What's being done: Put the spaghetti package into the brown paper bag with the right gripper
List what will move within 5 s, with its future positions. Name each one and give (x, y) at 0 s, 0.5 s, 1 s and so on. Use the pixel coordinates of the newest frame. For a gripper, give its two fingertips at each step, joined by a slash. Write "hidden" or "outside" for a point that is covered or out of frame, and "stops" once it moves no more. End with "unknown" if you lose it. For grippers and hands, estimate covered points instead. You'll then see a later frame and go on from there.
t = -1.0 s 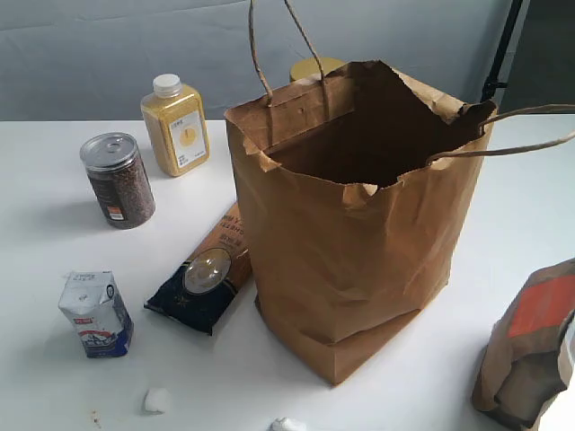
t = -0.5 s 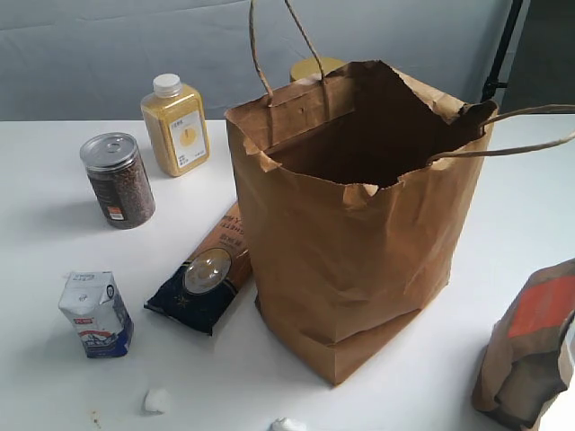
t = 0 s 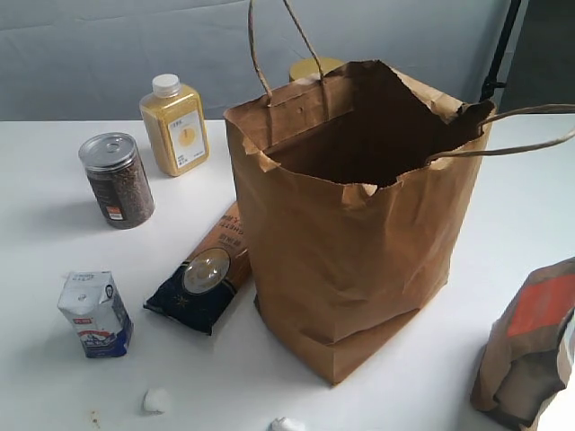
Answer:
spaghetti package: (236, 241) (236, 241) (236, 241) (236, 241) (235, 239) (202, 203) (60, 49) (138, 5) (412, 19) (423, 76) (381, 148)
brown paper bag with handles: (352, 218) (352, 218) (354, 218) (367, 217) (396, 217) (400, 217) (397, 218) (396, 218) (397, 218) (399, 218) (394, 226)
robot's right gripper: outside (240, 233)/(240, 233) (29, 158)/(29, 158) (196, 194)/(203, 196) (208, 227)/(272, 256) (214, 232)/(240, 244) outside outside outside (406, 38)/(436, 32) (373, 82)/(435, 75)

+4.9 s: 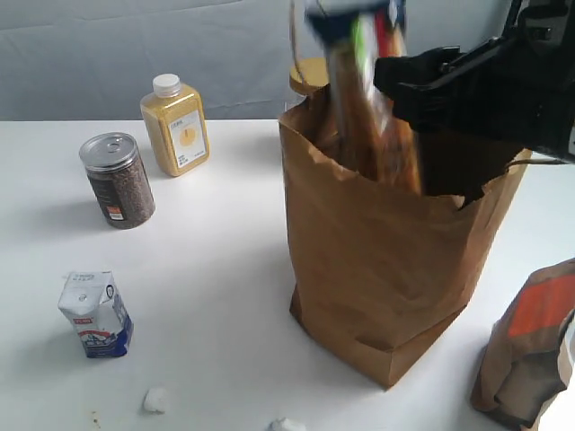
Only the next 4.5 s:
brown paper bag with handles: (399, 218) (374, 255) stops
robot's right gripper: (376, 71)/(433, 64) (397, 83)/(450, 84) outside outside outside outside outside outside stops

